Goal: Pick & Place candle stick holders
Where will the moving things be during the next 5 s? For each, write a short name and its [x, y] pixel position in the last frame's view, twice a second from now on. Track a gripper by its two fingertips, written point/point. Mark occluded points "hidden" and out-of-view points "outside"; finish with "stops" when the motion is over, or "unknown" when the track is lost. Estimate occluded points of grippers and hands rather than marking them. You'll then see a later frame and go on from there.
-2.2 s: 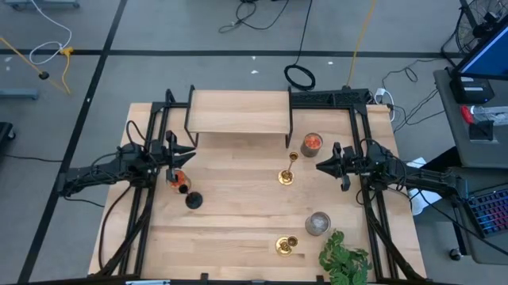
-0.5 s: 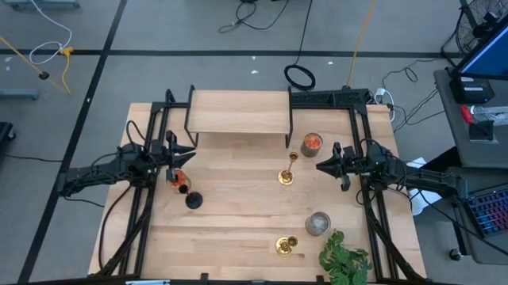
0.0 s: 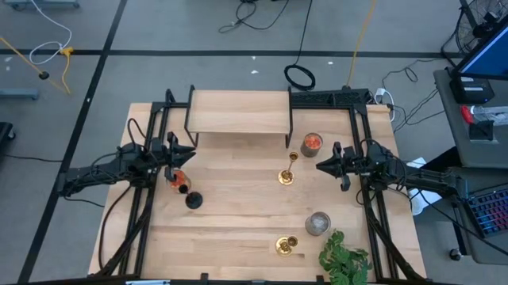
gold candlestick holder: [288, 169] [288, 169] [288, 169] [288, 169] [288, 169] [288, 169] [286, 148] [283, 121] [279, 93] [281, 87] [282, 84]
robot's right gripper: [316, 168]/[316, 167] [321, 155]/[321, 153] [315, 158]/[315, 152] [304, 172]/[302, 163] [292, 169]/[292, 159] [283, 167]/[283, 160] [284, 160]/[284, 159] [266, 144]/[266, 143] [277, 82]/[277, 81] [278, 75]/[278, 75] [280, 73]/[281, 73]

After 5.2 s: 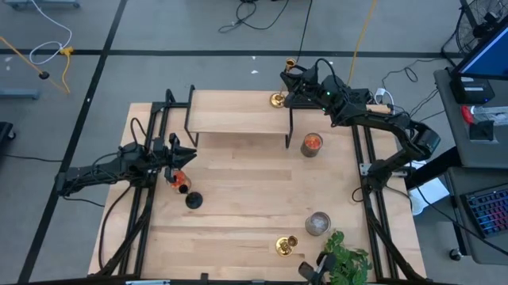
gold candlestick holder: [287, 245] [287, 245] [287, 245] [287, 245] [287, 245] [287, 245] [287, 245] [286, 244] [277, 228] [255, 169] [248, 117]
robot's left gripper: [197, 151]/[197, 155] [197, 151]/[197, 155] [198, 153]/[198, 157] [199, 154]/[199, 158] [199, 155]/[199, 159] [194, 159]/[193, 163] [200, 171]/[198, 176] [201, 175]/[199, 180] [200, 177]/[198, 182] [202, 172]/[200, 177] [202, 171]/[200, 177]
robot's right gripper: [280, 74]/[281, 73] [278, 77]/[282, 72] [277, 94]/[281, 87] [302, 145]/[303, 136] [311, 211]/[306, 202] [301, 221]/[296, 212] [296, 242]/[289, 233] [286, 248]/[282, 242] [276, 235]/[275, 234] [254, 165]/[254, 164] [250, 106]/[251, 106]

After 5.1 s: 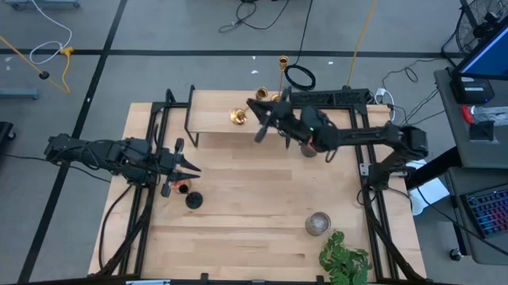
gold candlestick holder: [248, 107] [241, 92] [244, 85] [245, 84] [244, 83] stops
robot's left gripper: [202, 171]/[200, 176] [202, 171]/[200, 176] [202, 172]/[200, 177] [202, 172]/[200, 177] [201, 172]/[200, 177] [201, 174]/[199, 178] [197, 179]/[195, 184] [189, 186]/[188, 191] [184, 198]/[182, 202] [180, 196]/[180, 200] [189, 197]/[189, 201]
robot's right gripper: [247, 100]/[248, 100] [237, 85]/[237, 84] [243, 78]/[244, 77] [243, 78]/[243, 77] [241, 79]/[245, 76] [236, 89]/[241, 84] [240, 120]/[243, 113] [244, 134]/[247, 126] stops

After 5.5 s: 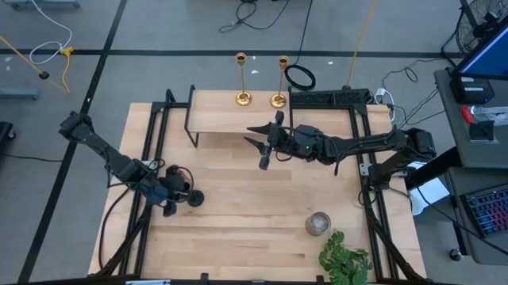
black candlestick holder: [191, 196] [195, 170] [198, 145] [202, 120] [202, 96] [202, 90] stops
robot's left gripper: [191, 194]/[190, 198] [195, 191]/[195, 192] [207, 179]/[207, 180] [199, 117]/[199, 118] [206, 88]/[206, 89] [204, 86]/[204, 87] [202, 85]/[203, 86] [200, 85]/[204, 87] [193, 94]/[200, 99] [181, 137]/[185, 143] [172, 166]/[176, 173]

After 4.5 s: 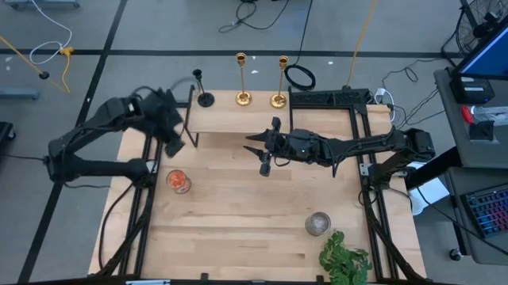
glass holder with orange candle: [179, 181] [179, 182] [180, 183] [181, 182] [183, 180] [194, 166] [205, 136] [201, 115] stops
robot's left gripper: [181, 137]/[185, 143] [172, 166]/[176, 173] [172, 167]/[176, 174] [173, 170]/[174, 172] [176, 170]/[176, 171] [188, 156]/[188, 156] [199, 122]/[199, 122] [189, 105]/[189, 105] [192, 104]/[192, 104] [193, 102]/[194, 103] [193, 99]/[197, 103]

